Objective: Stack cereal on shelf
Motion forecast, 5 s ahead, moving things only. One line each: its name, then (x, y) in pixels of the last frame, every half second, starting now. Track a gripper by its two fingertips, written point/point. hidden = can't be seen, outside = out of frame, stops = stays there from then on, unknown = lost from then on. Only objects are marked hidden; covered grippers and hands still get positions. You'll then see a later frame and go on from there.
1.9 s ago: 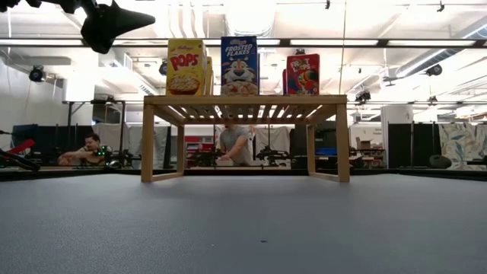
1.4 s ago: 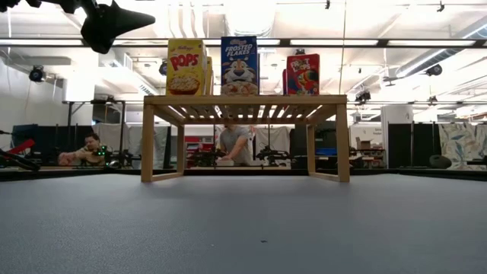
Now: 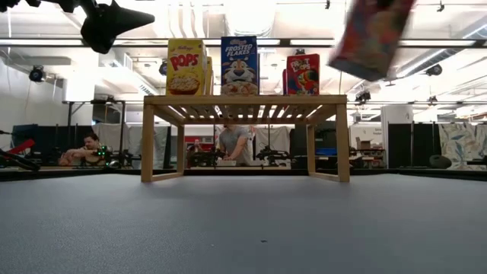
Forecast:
red Froot Loops cereal box: (373, 32) (347, 42) (322, 52) (310, 56) (302, 61) (307, 62) (317, 62) (318, 63) (312, 65) stops
robot's right gripper: (379, 13)/(368, 23) (327, 34)/(324, 38) (321, 46)/(318, 49) (309, 60)/(306, 63) (299, 58)/(297, 61) (301, 59)/(299, 63) (316, 49)/(314, 54) (315, 61)/(312, 65) (308, 64)/(306, 67) (308, 62)/(305, 68) (313, 50)/(309, 58)

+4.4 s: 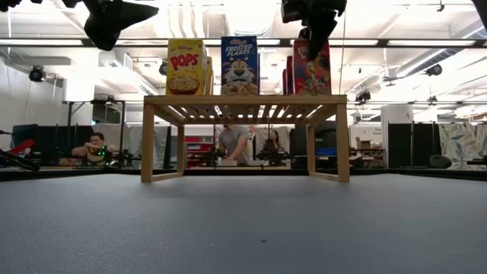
robot's left gripper: (156, 10)/outside (156, 11)/outside (156, 10)/outside outside outside (111, 19)/outside (116, 39)/(93, 10) (124, 49)/(104, 23) (128, 67)/(110, 49) (129, 73)/(111, 57) (129, 73)/(111, 57)
robot's right gripper: (308, 64)/(305, 69) (311, 54)/(307, 62) (329, 4)/(323, 18) outside outside outside (395, 10)/(380, 19) (380, 53)/(370, 58) (378, 63)/(371, 67) (370, 72)/(369, 72) (373, 86)/(373, 86)

